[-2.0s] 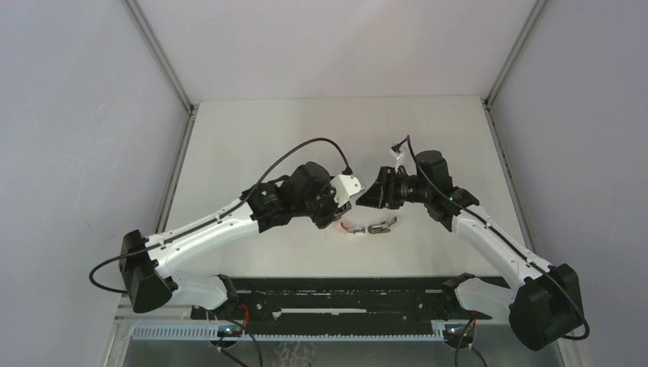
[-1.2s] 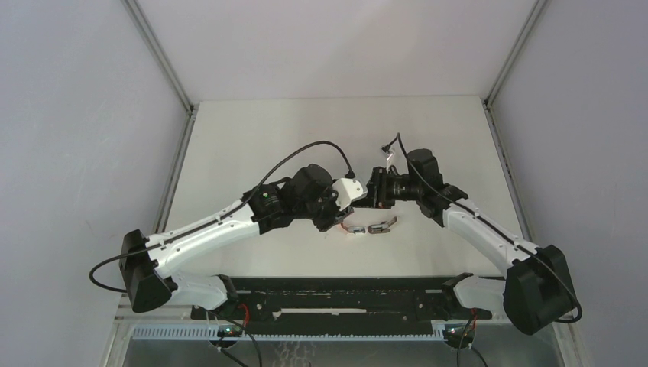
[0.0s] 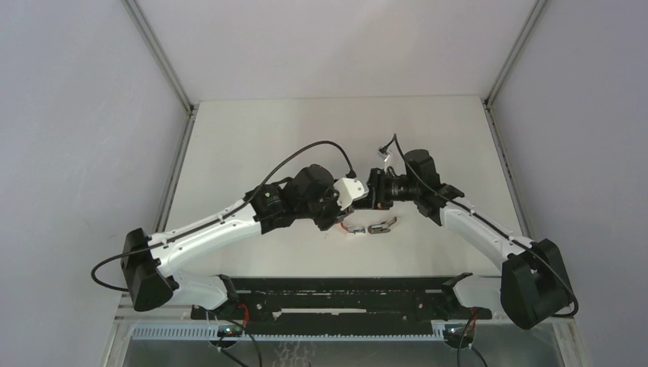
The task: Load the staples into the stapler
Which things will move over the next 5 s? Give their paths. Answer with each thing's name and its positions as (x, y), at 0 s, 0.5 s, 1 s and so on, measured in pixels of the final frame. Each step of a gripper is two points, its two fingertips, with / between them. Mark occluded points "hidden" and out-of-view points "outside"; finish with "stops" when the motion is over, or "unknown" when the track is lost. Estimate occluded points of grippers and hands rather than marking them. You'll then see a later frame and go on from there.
red and white staple box sleeve: hidden hidden hidden hidden hidden (356, 203) (362, 192) stops
robot's left gripper: (338, 208)/(343, 219) (340, 210)/(345, 220) (340, 212)/(344, 222) (340, 214)/(344, 224) (339, 213)/(344, 224) (332, 189)/(352, 213) (326, 187)/(339, 189) (336, 188)/(343, 188) (340, 189)/(345, 190) stops
robot's right gripper: (349, 204)/(354, 205) (363, 197)/(368, 197) (352, 206)/(355, 206) (349, 208)/(351, 208) (347, 211)/(347, 211) (360, 198)/(360, 198) (374, 183)/(374, 183) stops

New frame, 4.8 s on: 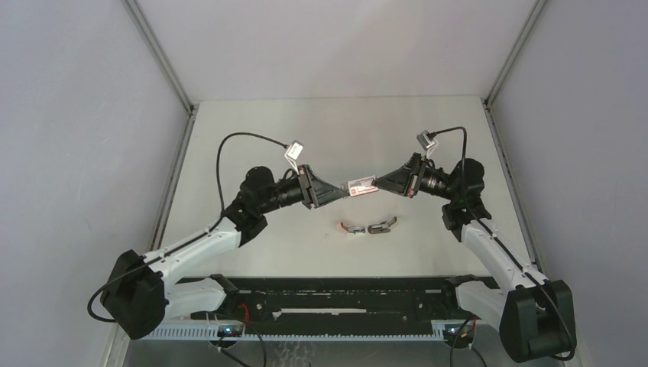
red and white staple box sleeve: (362, 187) (362, 187) (360, 187) (358, 190) (357, 193) (356, 197) (355, 198) (355, 199) (354, 200) (354, 199) (365, 196)
cardboard staple tray: (359, 188) (359, 188) (358, 188) (356, 190) (355, 193) stops
robot's right gripper: (373, 181)/(373, 181) (373, 181)/(373, 181) (371, 182)/(371, 182) (375, 186)/(375, 186) (379, 187)/(379, 187) (371, 190)/(374, 192) (366, 194)/(367, 195) (363, 196)/(363, 196) (361, 196)/(362, 196) (364, 195)/(364, 196) (374, 192)/(374, 192)

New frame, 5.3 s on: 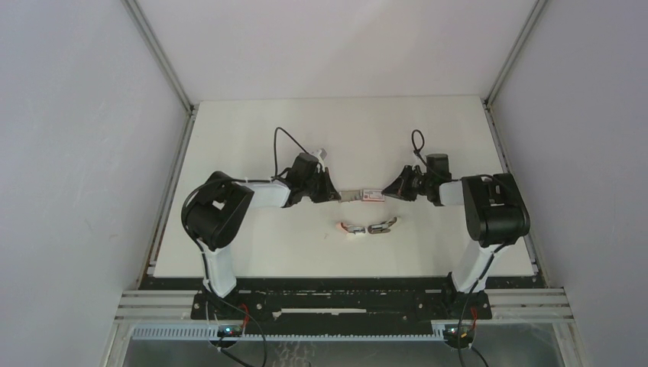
robot's left gripper: (340, 197)/(340, 197) (341, 200)/(343, 199) (319, 198)/(335, 196) (269, 179)/(291, 175) (259, 184)/(282, 180) (259, 185)/(282, 180) (259, 184)/(281, 179) (269, 179)/(290, 176) (282, 180)/(302, 180) stops
robot's right gripper: (384, 191)/(384, 191) (391, 185)/(396, 188) (373, 180)/(381, 180) (354, 193)/(358, 191) (354, 192)/(356, 191) (354, 194)/(355, 194) (355, 194)/(355, 194) (358, 176)/(358, 176) (355, 189)/(358, 188) (352, 191)/(358, 189) (353, 195)/(357, 193)

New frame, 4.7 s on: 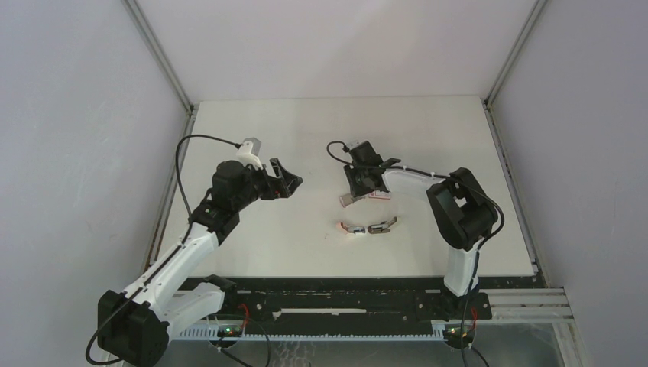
small metal staple strip: (356, 196) (354, 198) (352, 198) (352, 198) (352, 198) (352, 198) (351, 198) (352, 192) (352, 186) (345, 194) (343, 200)
robot's left gripper: (280, 180)/(301, 179) (280, 180)/(300, 179) (279, 181)/(300, 180) (279, 183)/(300, 182) (281, 185)/(301, 183) (281, 186)/(302, 184) (281, 186)/(302, 185) (281, 186)/(302, 184) (292, 179)/(310, 184) (321, 186)/(332, 197) (334, 194)/(340, 199)
robot's right gripper: (352, 193)/(358, 191) (353, 192)/(355, 191) (355, 191)/(356, 190) (347, 193)/(353, 190) (347, 194)/(352, 190) (346, 192)/(350, 189) (348, 195)/(352, 192) (350, 190)/(352, 189) (359, 180)/(360, 179) (347, 196)/(347, 195) (344, 201)/(344, 199)

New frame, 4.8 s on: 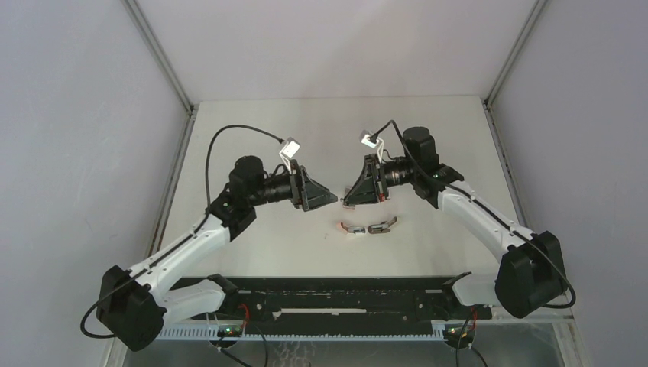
small metal staple strip: (342, 200) (343, 201) (343, 201) (344, 201) (344, 201) (344, 200) (342, 200) (315, 223) (293, 242) stops
robot's left gripper: (330, 191)/(337, 197) (338, 196)/(344, 201) (341, 196)/(344, 198) (343, 196)/(345, 198) (343, 196)/(345, 198) (344, 196)/(345, 198) (343, 195)/(344, 195) (308, 212)/(309, 212) (290, 239)/(292, 239) (282, 244)/(291, 242) (285, 240)/(298, 238)
robot's right gripper: (344, 201)/(344, 200) (344, 201)/(344, 200) (344, 202)/(344, 201) (344, 203)/(344, 202) (344, 203)/(344, 201) (344, 202)/(344, 200) (346, 197)/(346, 192) (354, 186)/(358, 182) (355, 194)/(362, 190) (352, 197)/(359, 193) (351, 198)/(358, 195)

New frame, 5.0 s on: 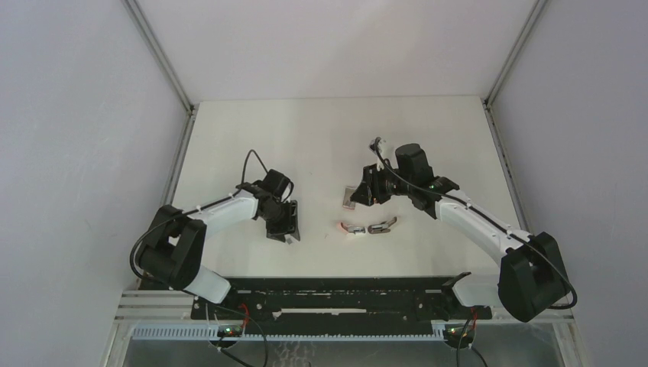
small metal staple strip: (290, 241) (296, 242) (296, 242) (296, 242) (296, 242) hidden hidden hidden hidden hidden (330, 242)
robot's left gripper: (286, 240)/(299, 238) (296, 237)/(308, 236) (294, 236)/(307, 238) (298, 236)/(309, 242) (296, 240)/(306, 245) (295, 242)/(303, 246) (293, 243)/(300, 246) (294, 245)/(299, 247) (295, 244)/(297, 245) (314, 231)/(315, 232) (326, 243)/(327, 245)
robot's right gripper: (351, 198)/(358, 195) (351, 199)/(358, 195) (350, 200)/(357, 196) (350, 201)/(357, 197) (349, 201)/(356, 198) (349, 201)/(356, 198) (349, 201)/(356, 198) (349, 201)/(356, 198) (356, 199)/(362, 195) (359, 204)/(364, 197) (339, 234)/(339, 223)

